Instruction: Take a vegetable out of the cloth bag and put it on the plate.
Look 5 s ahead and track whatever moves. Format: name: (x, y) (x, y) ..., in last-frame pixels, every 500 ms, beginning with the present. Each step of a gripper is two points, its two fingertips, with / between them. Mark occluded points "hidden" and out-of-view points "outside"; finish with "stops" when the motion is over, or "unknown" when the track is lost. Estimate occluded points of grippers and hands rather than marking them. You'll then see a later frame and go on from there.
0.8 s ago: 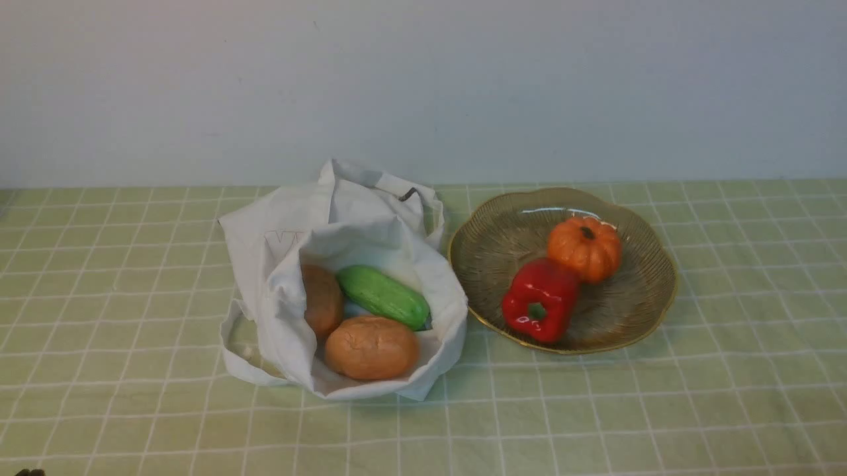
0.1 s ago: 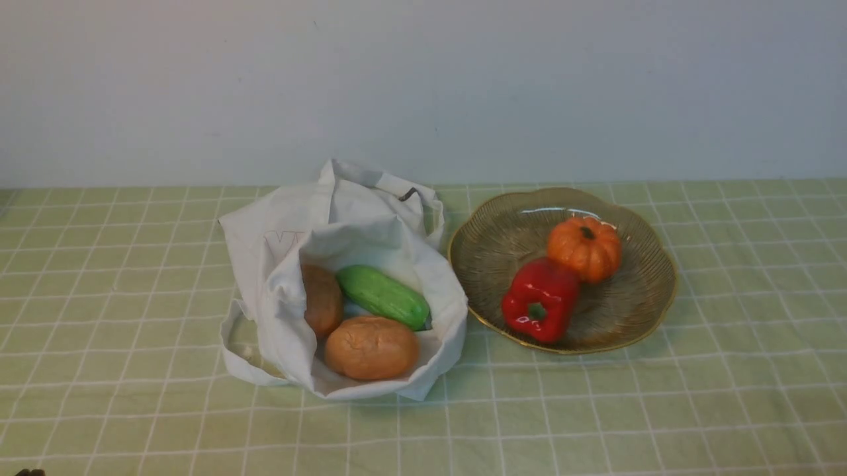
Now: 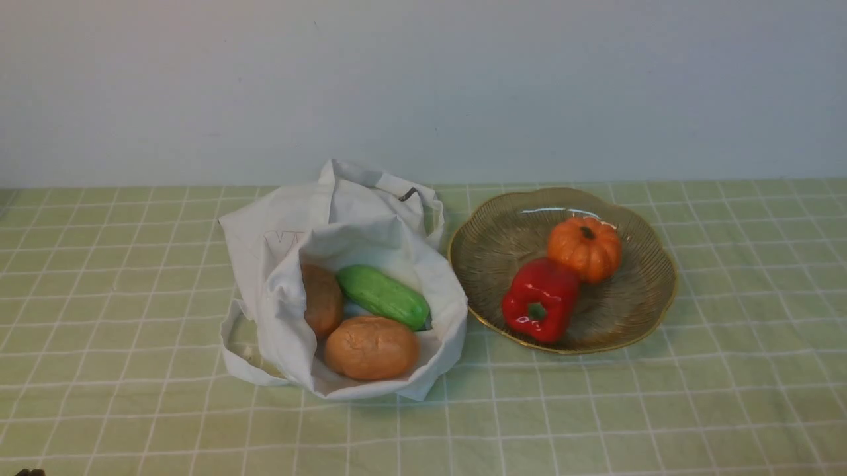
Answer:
brown potato: (372, 348) (372, 348) (372, 348) (372, 348) (372, 348) (372, 348) (377, 338) (382, 329) (439, 240) (500, 217) (507, 248)
robot's left gripper: outside outside outside (66, 377)/(66, 377) (186, 375)/(186, 375) (334, 360)/(337, 362) (343, 329)/(378, 368) (372, 328)/(392, 355) (392, 204)/(428, 218) (485, 226)/(519, 226) (492, 218)/(548, 218)

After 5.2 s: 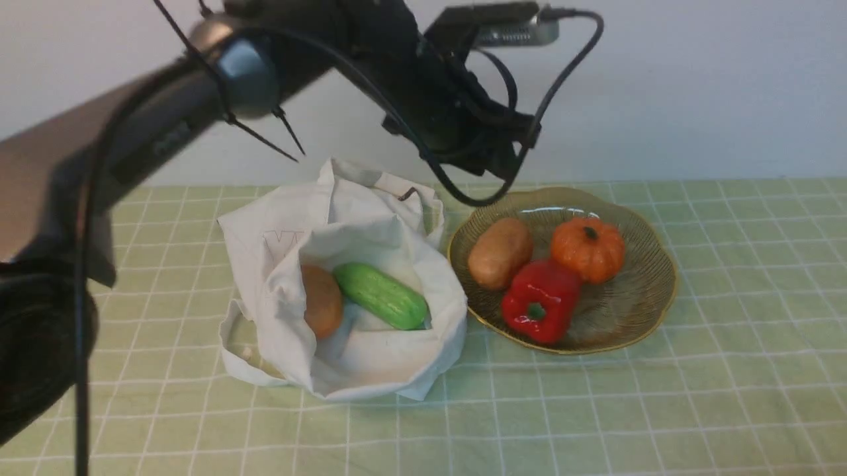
robot's left gripper: (493, 173)/(520, 176) (343, 122)/(343, 122) (305, 447)/(305, 447) outside outside (37, 474)/(37, 474) outside stops

